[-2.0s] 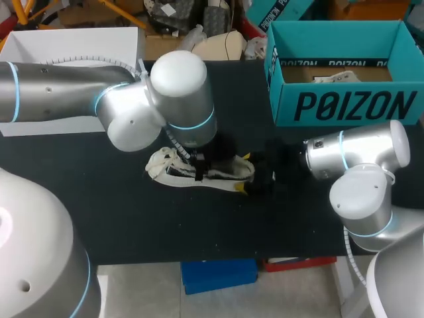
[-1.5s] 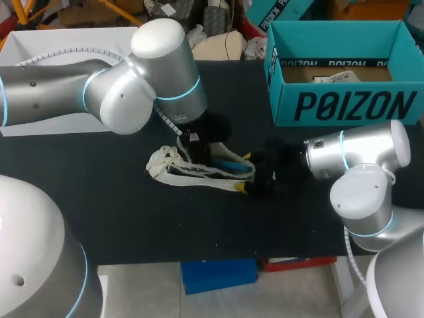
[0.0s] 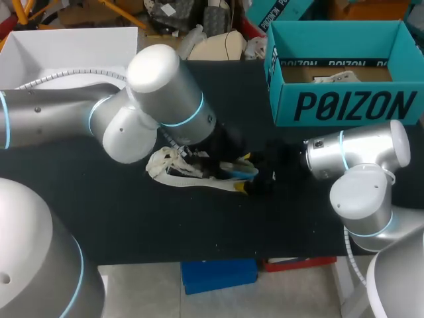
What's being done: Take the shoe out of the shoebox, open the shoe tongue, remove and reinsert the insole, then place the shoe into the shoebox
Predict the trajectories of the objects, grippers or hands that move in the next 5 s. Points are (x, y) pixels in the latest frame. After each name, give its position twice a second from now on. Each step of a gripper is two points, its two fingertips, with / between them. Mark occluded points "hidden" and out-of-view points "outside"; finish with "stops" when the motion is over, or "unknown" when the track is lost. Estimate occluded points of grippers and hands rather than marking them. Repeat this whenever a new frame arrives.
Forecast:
blue and white insole: (213, 168) (214, 168) (220, 162) (230, 148) (228, 120) (229, 118) (230, 114) (240, 107) (242, 97) (240, 93) (239, 93)
robot's left gripper: (233, 164)/(228, 180) (240, 163)/(236, 175) (245, 164)/(245, 166) (248, 148)/(248, 150) (249, 97)/(248, 99) (238, 95)/(237, 96) (229, 78)/(228, 78) (235, 69)/(234, 70) (238, 57)/(237, 58) (233, 49)/(232, 50) (232, 50)/(231, 51)

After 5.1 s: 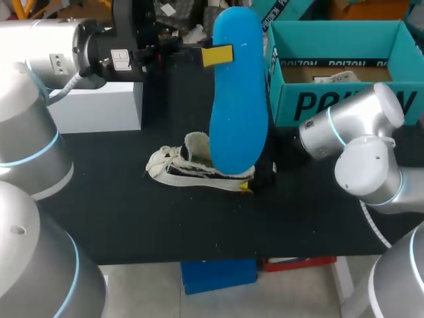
robot's right gripper: (239, 188)/(242, 164) (241, 185)/(244, 161) (239, 182)/(241, 157) (231, 182)/(233, 158) (228, 185)/(230, 161) (227, 181)/(227, 155) (230, 184)/(232, 158) (235, 191)/(239, 165) (238, 190)/(242, 165) (252, 187)/(255, 163) (248, 159)/(249, 135)

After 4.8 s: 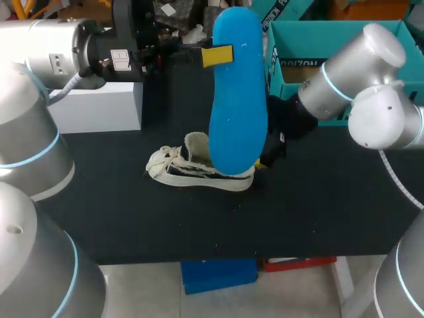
black and white canvas shoe: (200, 166) (200, 166) (200, 166) (200, 166) (201, 165) (201, 164) (217, 138) (233, 138) (231, 138) (229, 143) (226, 147)
robot's right gripper: (254, 166)/(257, 142) (234, 153)/(235, 130) (220, 158)/(222, 137) (212, 160)/(215, 146) (215, 156)/(215, 156) (216, 156)/(216, 156) (231, 135)/(231, 135) (249, 134)/(249, 134) (246, 140)/(246, 139) (237, 150)/(237, 150) (233, 151)/(233, 151)

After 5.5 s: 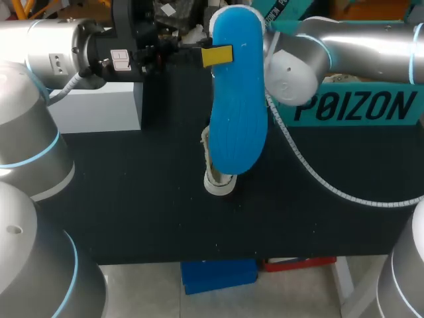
blue and white insole: (238, 93) (238, 93) (238, 93) (238, 93) (241, 90) (245, 99) (248, 129) (250, 133) (239, 165) (234, 177) (230, 176)
robot's left gripper: (232, 50)/(231, 51) (232, 50)/(231, 51) (232, 50)/(231, 51) (232, 50)/(231, 51) (232, 50)/(231, 51) (244, 74)/(244, 76) (245, 110)/(245, 112) (246, 110)/(245, 111) (238, 155)/(237, 158) (233, 183)/(233, 185) (236, 188)/(236, 191)
robot's right gripper: (227, 151)/(242, 153) (220, 128)/(252, 136) (230, 118)/(257, 132) (239, 105)/(257, 126) (248, 99)/(254, 121) (252, 101)/(251, 122) stops

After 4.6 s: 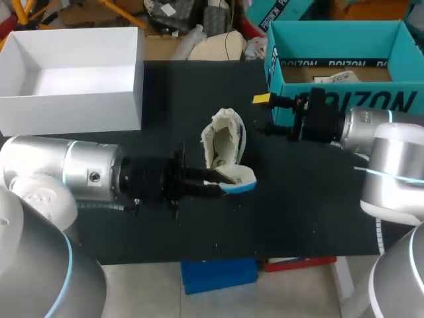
blue and white insole: (234, 178) (229, 176) (218, 173) (220, 158) (222, 140) (225, 133) stops
robot's left gripper: (234, 183)/(234, 185) (235, 193)/(235, 195) (220, 202)/(220, 203) (219, 187)/(219, 189) (219, 164)/(219, 165) (220, 158)/(220, 159) (220, 158)/(220, 159) (220, 158)/(220, 159) (220, 158)/(220, 159) (214, 149)/(210, 155) (212, 152)/(194, 155)
robot's right gripper: (253, 101)/(251, 122) (253, 101)/(251, 122) (253, 101)/(251, 122) (252, 101)/(251, 122) (252, 101)/(251, 122) (251, 102)/(250, 124) (241, 111)/(246, 128) (228, 121)/(230, 133) (223, 121)/(225, 126) stops

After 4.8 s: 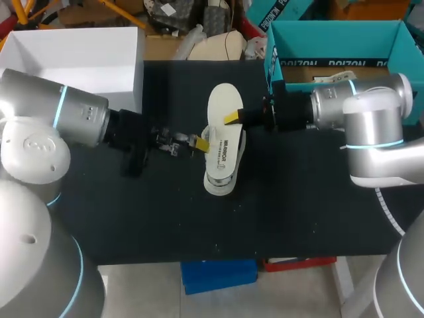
robot's left gripper: (207, 149)/(195, 155) (215, 155)/(191, 151) (219, 157)/(187, 153) (234, 149)/(196, 152) (238, 133)/(199, 131) (237, 101)/(200, 98) (237, 79)/(201, 78) (240, 88)/(204, 86) (240, 120)/(202, 114) (239, 143)/(200, 139) (226, 143)/(190, 142)

